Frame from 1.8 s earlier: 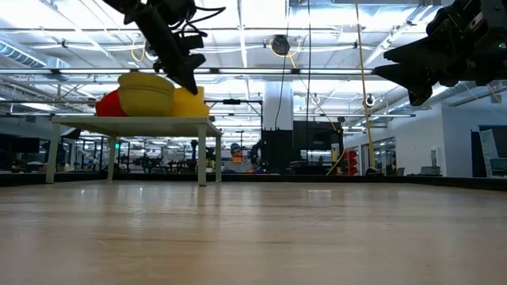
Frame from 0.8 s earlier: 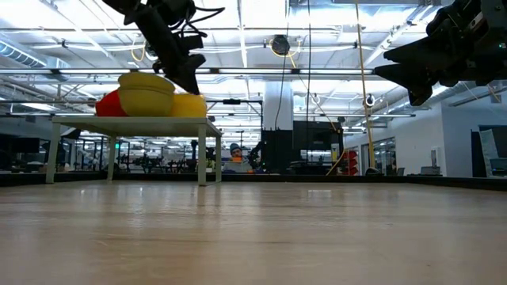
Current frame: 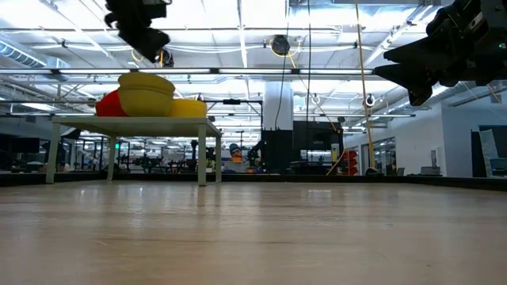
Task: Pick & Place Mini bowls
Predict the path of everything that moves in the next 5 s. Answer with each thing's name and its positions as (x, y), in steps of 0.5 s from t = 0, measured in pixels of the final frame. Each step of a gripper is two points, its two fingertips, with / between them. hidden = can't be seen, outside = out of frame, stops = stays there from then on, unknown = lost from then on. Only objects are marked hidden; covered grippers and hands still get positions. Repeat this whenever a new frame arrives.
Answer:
robot's left gripper: (177, 56)/(183, 59) (161, 71)/(166, 74) (164, 87)/(168, 91) (162, 74)/(166, 78) (162, 74)/(167, 78) (166, 87)/(170, 90) (160, 76)/(165, 79) (161, 41)/(166, 38) (172, 10)/(172, 1) (180, 19)/(177, 7) (170, 49)/(167, 39)

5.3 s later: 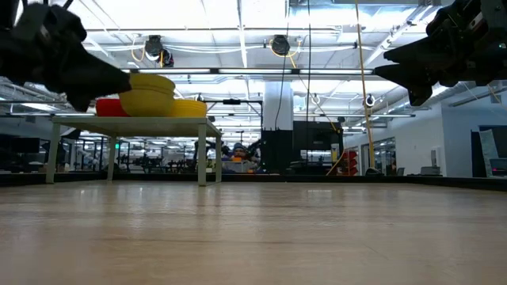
robot's left gripper: (166, 73)/(164, 65) (163, 89)/(164, 85) (163, 90)/(164, 85) (163, 88)/(163, 83) (163, 88)/(163, 82) (167, 77)/(168, 70) (165, 67)/(167, 59) stops
robot's right gripper: (386, 60)/(380, 72) (387, 60)/(380, 71) (389, 46)/(383, 59) (390, 62)/(385, 73) (385, 87)/(382, 95) (381, 85)/(381, 92) (381, 76)/(382, 84) stops

